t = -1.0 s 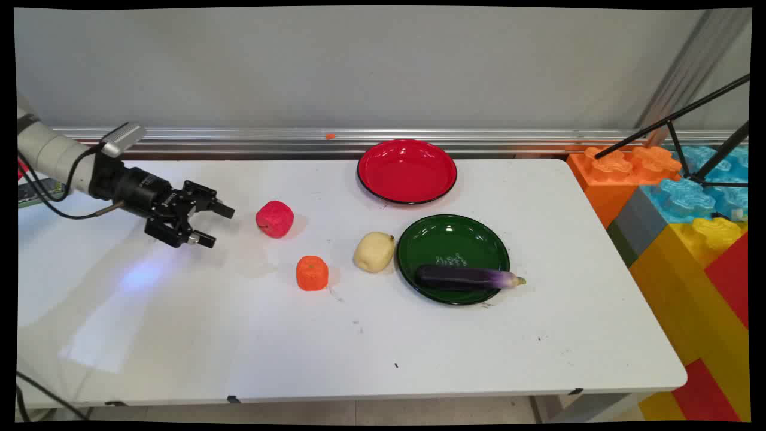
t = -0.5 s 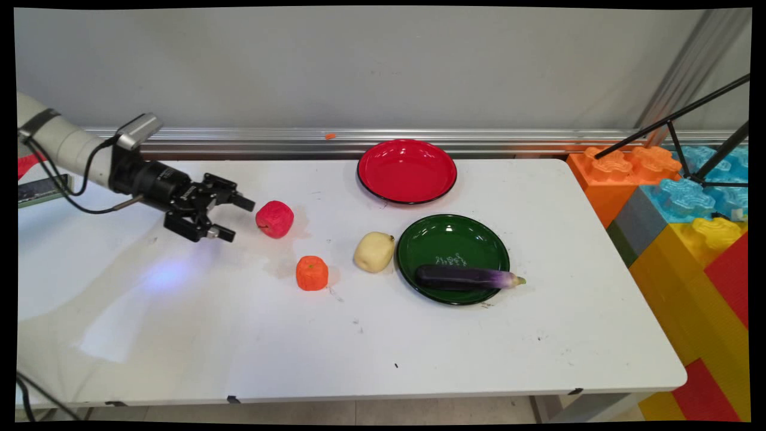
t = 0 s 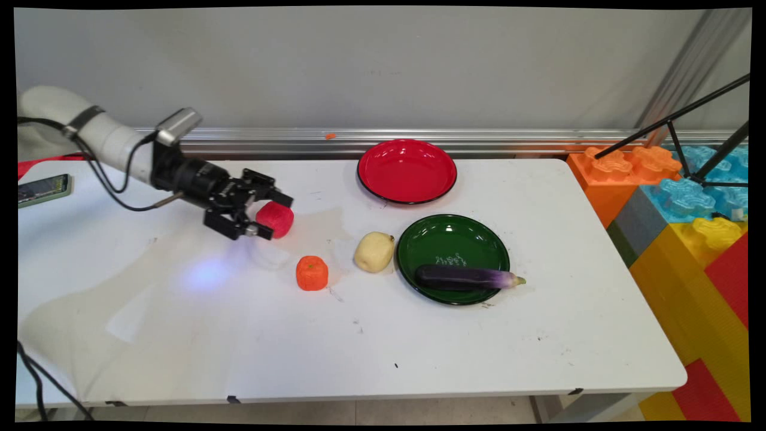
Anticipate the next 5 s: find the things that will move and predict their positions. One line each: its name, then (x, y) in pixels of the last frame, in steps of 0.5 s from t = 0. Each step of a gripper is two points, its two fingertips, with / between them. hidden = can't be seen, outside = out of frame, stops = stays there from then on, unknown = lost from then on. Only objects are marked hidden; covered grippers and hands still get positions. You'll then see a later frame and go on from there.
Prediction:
purple eggplant: (466, 278) (466, 278) (466, 278) (466, 278) (466, 278) (466, 278) (466, 278) (465, 278) (464, 278) (455, 277) (455, 260)
black two-finger gripper: (291, 202)/(272, 235) (337, 201)/(323, 234) (379, 204)/(369, 237) (409, 219)/(397, 252) (429, 232)/(416, 265) (441, 241)/(428, 274) (453, 251)/(440, 284) (458, 258)/(444, 289) (457, 266)/(448, 285) (448, 265)/(439, 285) (449, 248)/(440, 268)

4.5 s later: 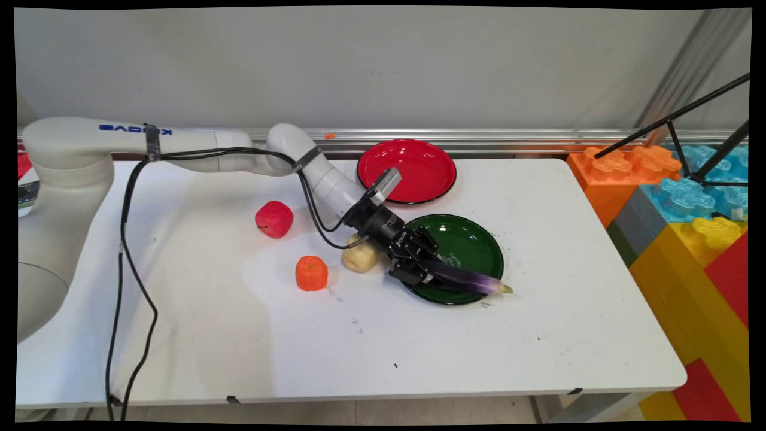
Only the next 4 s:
purple eggplant: (455, 277) (455, 259) (452, 242) (426, 234) (392, 234) (346, 256) (313, 286) (297, 311) (294, 320)
black two-finger gripper: (448, 265)/(438, 285) (449, 247)/(440, 267) (446, 231)/(438, 250) (417, 224)/(409, 243) (382, 224)/(374, 242) (336, 246)/(326, 264) (302, 274)/(291, 293) (287, 298)/(276, 317) (285, 305)/(274, 326)

